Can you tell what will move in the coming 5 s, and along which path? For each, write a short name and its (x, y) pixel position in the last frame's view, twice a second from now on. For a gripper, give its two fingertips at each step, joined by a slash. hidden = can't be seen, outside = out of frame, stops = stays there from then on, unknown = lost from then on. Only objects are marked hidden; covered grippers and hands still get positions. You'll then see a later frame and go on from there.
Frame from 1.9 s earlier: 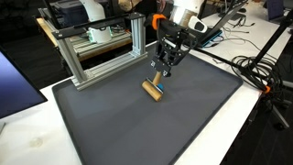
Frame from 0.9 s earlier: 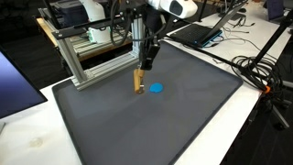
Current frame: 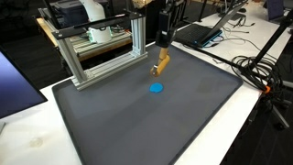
wooden hand roller: (161, 63) (162, 68) (161, 73) (159, 78) (158, 82) stops
gripper: (164, 41)/(169, 36) (164, 47)/(169, 42) (163, 65)/(169, 61) (156, 67)/(163, 64) (158, 66)/(166, 63) (158, 67)/(166, 64) (158, 67)/(166, 64) (158, 66)/(165, 63) (157, 66)/(164, 63) (158, 67)/(165, 63) (159, 67)/(166, 64)

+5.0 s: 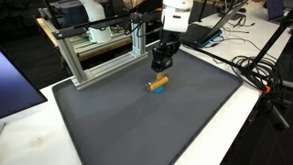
wooden hand roller: (159, 82) (160, 82) (162, 84) (166, 88) (167, 90) (166, 91) (163, 85) (160, 83) (158, 82) stops
gripper: (159, 67)/(166, 64) (160, 68)/(167, 64) (162, 69)/(169, 65) (165, 72)/(172, 69) (166, 74)/(174, 70) (165, 73)/(173, 70) (162, 65)/(170, 61) (160, 65)/(167, 61) (158, 66)/(165, 62) (156, 68)/(164, 64) (157, 68)/(165, 65)

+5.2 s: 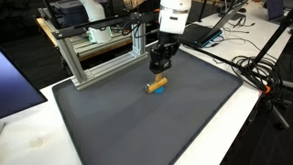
wooden hand roller: (157, 83) (158, 83) (159, 84) (162, 86) (164, 88) (160, 83) (159, 80) (159, 80) (162, 83) (161, 83) (160, 81)
gripper: (157, 68)/(165, 65) (158, 69)/(165, 66) (159, 69)/(167, 66) (162, 71)/(169, 68) (164, 73)/(172, 70) (158, 69)/(166, 66) (159, 63)/(167, 60) (157, 64)/(166, 62) (159, 69)/(168, 67) (159, 68)/(169, 67) (159, 66)/(167, 64)

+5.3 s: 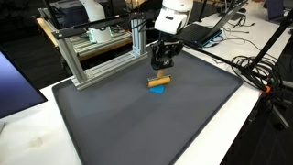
wooden hand roller: (159, 80) (159, 79) (161, 82) (162, 84) (163, 85) (163, 85) (163, 85) (160, 82) (155, 77) (152, 76) (150, 75)
gripper: (158, 65)/(167, 64) (158, 64)/(166, 63) (160, 67)/(169, 66) (160, 68)/(170, 67) (161, 69)/(170, 68) (162, 69)/(171, 68) (162, 68)/(171, 67) (160, 68)/(169, 66) (155, 65)/(163, 63) (152, 64)/(160, 62) (148, 62)/(156, 60)

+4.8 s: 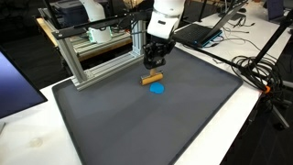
wooden hand roller: (152, 77) (148, 70) (142, 59) (138, 52) (134, 46) (133, 40) (134, 39) (130, 41) (128, 40) (126, 38) (125, 36)
gripper: (151, 64)/(159, 62) (143, 53)/(153, 50) (136, 38)/(145, 35) (132, 32)/(141, 30) (127, 26)/(135, 24) (128, 19)/(136, 17) (129, 19)/(137, 17) (126, 21)/(134, 20) (124, 20)/(131, 19) (122, 19)/(129, 17) (120, 17)/(127, 15)

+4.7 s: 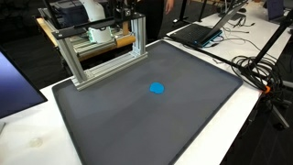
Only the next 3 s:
gripper: (121, 18)/(128, 17) (118, 16)/(126, 15) (115, 15)/(125, 13) (113, 14)/(128, 11) (115, 12)/(130, 9) (118, 8)/(134, 5) (131, 6)/(148, 3)

